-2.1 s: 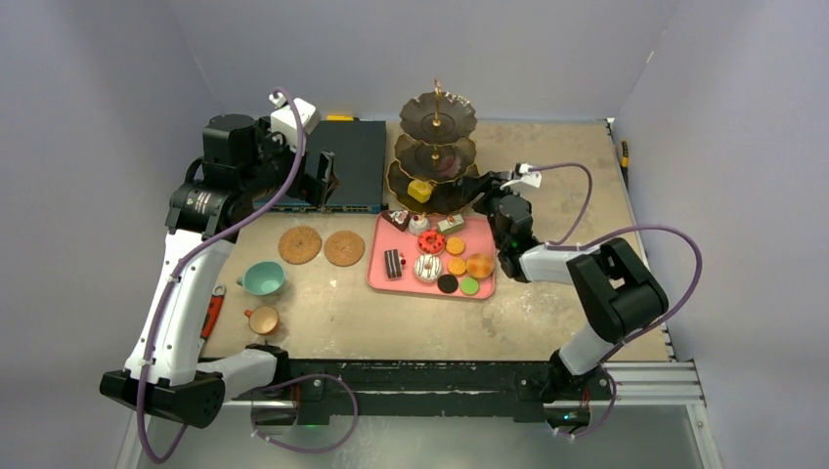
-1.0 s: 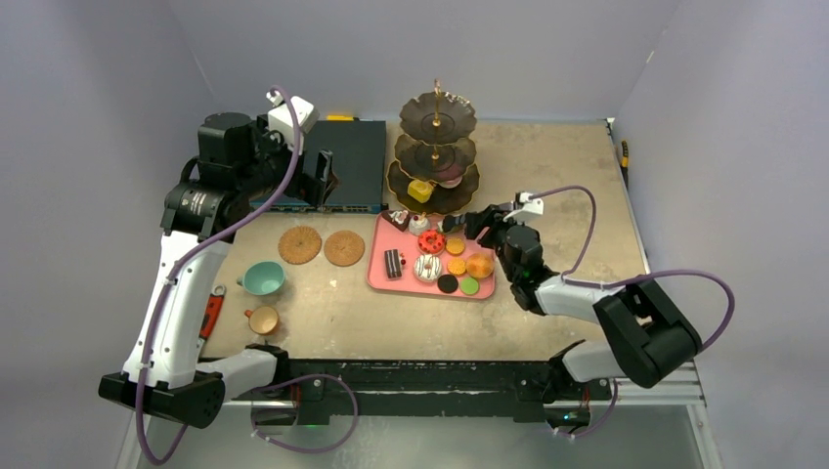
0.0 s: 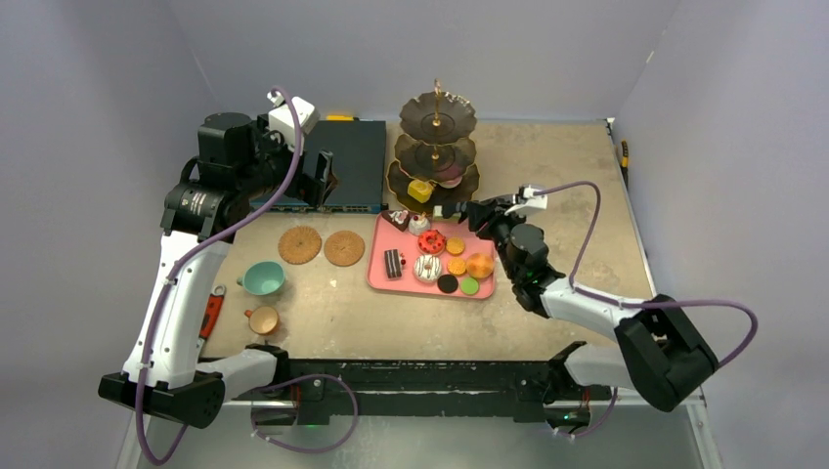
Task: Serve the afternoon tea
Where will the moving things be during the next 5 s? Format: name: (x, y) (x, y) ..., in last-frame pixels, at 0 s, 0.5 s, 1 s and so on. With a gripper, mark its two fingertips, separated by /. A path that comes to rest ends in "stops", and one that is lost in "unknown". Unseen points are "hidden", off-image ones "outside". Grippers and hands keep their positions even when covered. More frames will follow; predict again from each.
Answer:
white cupcake: (418, 224) (418, 224) (418, 224) (418, 224) (418, 224) (418, 224) (418, 224) (417, 224) (421, 203) (440, 182) (453, 164)
robot's right gripper: (470, 202)/(482, 203) (473, 194)/(485, 196) (476, 181)/(487, 184) (469, 178)/(488, 181) (454, 198)/(474, 198) (437, 214)/(456, 213) (425, 209)/(444, 207) (425, 208)/(439, 205) (439, 190)/(453, 187) (458, 166)/(472, 165) (473, 149)/(487, 150)

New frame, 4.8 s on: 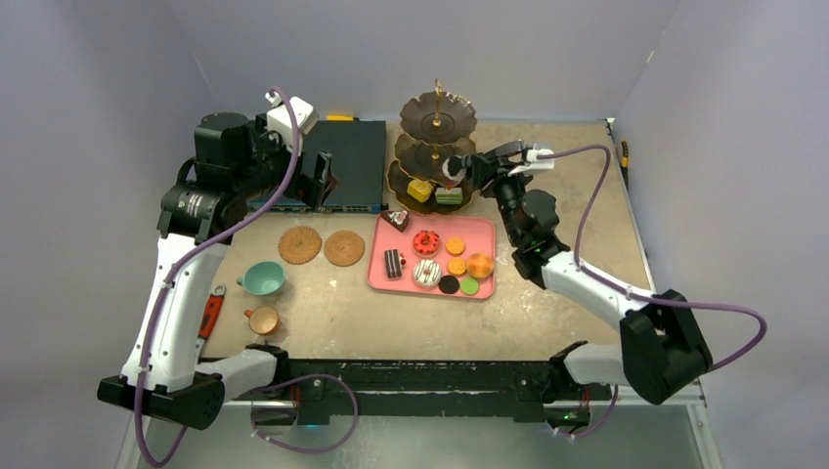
red fruit tart: (426, 242) (426, 242) (426, 242) (426, 242) (426, 242) (425, 240) (420, 226) (415, 212) (407, 198) (411, 191) (420, 198)
robot's right gripper: (475, 154)/(488, 155) (465, 148)/(478, 148) (466, 141)/(489, 141) (452, 184)/(474, 180) (431, 224)/(451, 218) (434, 229)/(456, 224) (432, 232)/(447, 229) (435, 205)/(448, 202) (421, 192)/(433, 191) (427, 182)/(439, 182) (438, 189)/(450, 189)

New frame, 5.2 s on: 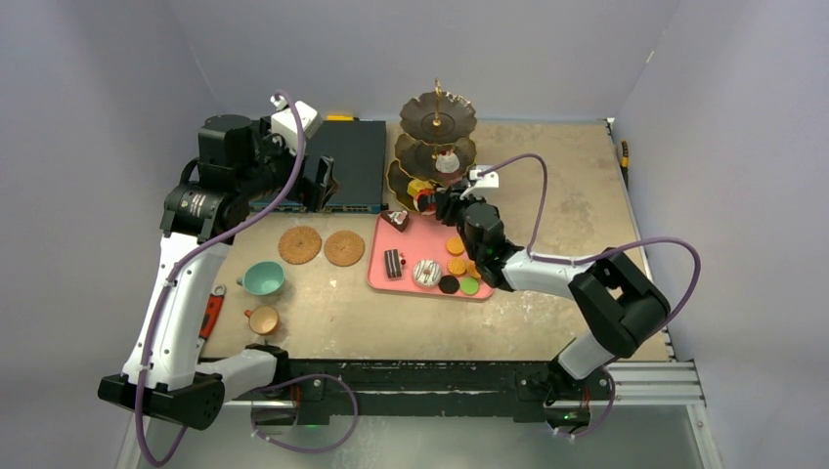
white striped donut: (426, 272) (426, 272) (426, 272) (426, 272) (426, 272) (426, 273) (424, 275) (427, 263) (412, 198) (411, 157) (410, 150)
robot's right gripper: (438, 191)/(451, 191) (433, 185)/(445, 185) (427, 179)/(439, 179) (429, 184)/(452, 185) (442, 193)/(465, 192) (434, 246)/(455, 240) (426, 263)/(447, 256) (432, 255)/(446, 250) (416, 184)/(431, 179) (407, 160)/(422, 153) (403, 160)/(416, 152)

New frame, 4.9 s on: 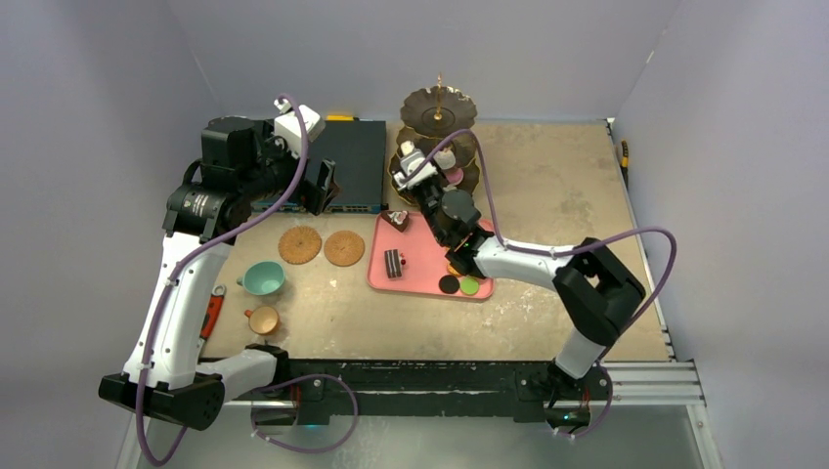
rectangular chocolate layer cake: (394, 263) (394, 263) (394, 263) (394, 263) (394, 263) (394, 263) (390, 252) (383, 258) (382, 260) (385, 259) (426, 186)
robot's right gripper: (403, 158)/(417, 150) (403, 155)/(416, 148) (400, 157)/(424, 142) (400, 158)/(422, 142) (395, 205)/(415, 188) (395, 232)/(414, 218) (398, 217)/(418, 205) (394, 222)/(413, 210) (379, 246)/(397, 231) (383, 243)/(397, 233) (432, 171)/(449, 165)

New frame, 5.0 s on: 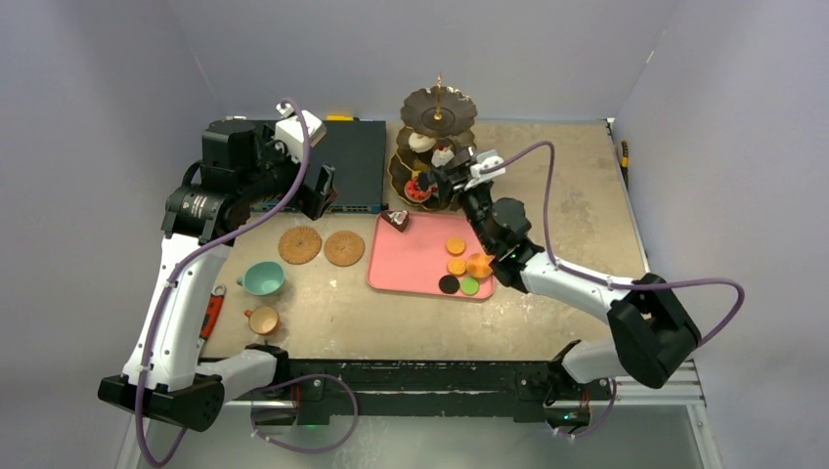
rectangular chocolate layer cake: (429, 180) (446, 160) (463, 140) stops
triangular chocolate cake slice: (396, 219) (396, 219) (396, 219) (396, 219) (396, 219) (396, 219) (396, 219) (395, 220) (401, 210) (435, 175) (427, 165)
robot's right gripper: (436, 169)/(453, 163) (486, 131)/(504, 129) (475, 125)/(492, 122) (467, 127)/(493, 122) (469, 153)/(493, 146) (411, 205)/(431, 193) (401, 213)/(420, 201) (400, 213)/(413, 205) (410, 207)/(421, 200) (451, 172)/(465, 167) (435, 161)/(449, 155)

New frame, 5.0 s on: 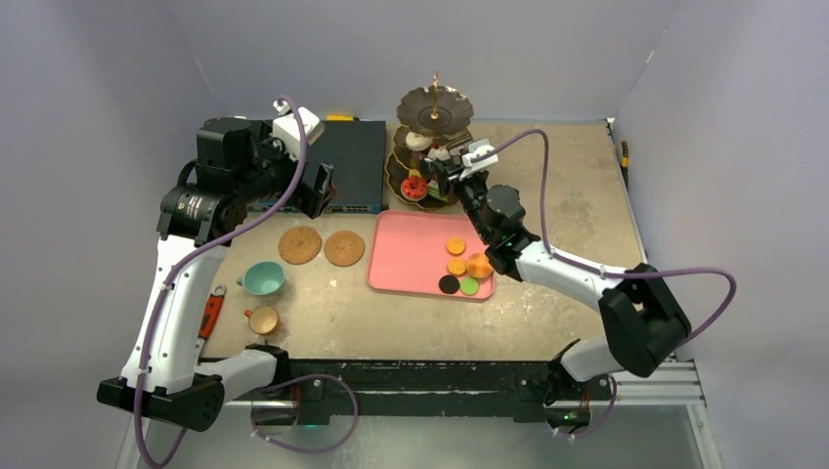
round orange biscuit: (455, 245) (455, 245) (455, 245) (455, 245) (455, 245) (455, 245) (452, 247) (447, 247) hidden hidden (455, 113)
robot's right gripper: (436, 161)/(449, 156) (428, 153)/(442, 147) (427, 154)/(452, 146) (449, 191)/(473, 186) (454, 218)/(476, 216) (452, 223)/(474, 221) (448, 226)/(466, 223) (442, 230)/(462, 226) (435, 236)/(453, 231) (436, 206)/(450, 202) (463, 101)/(480, 98)

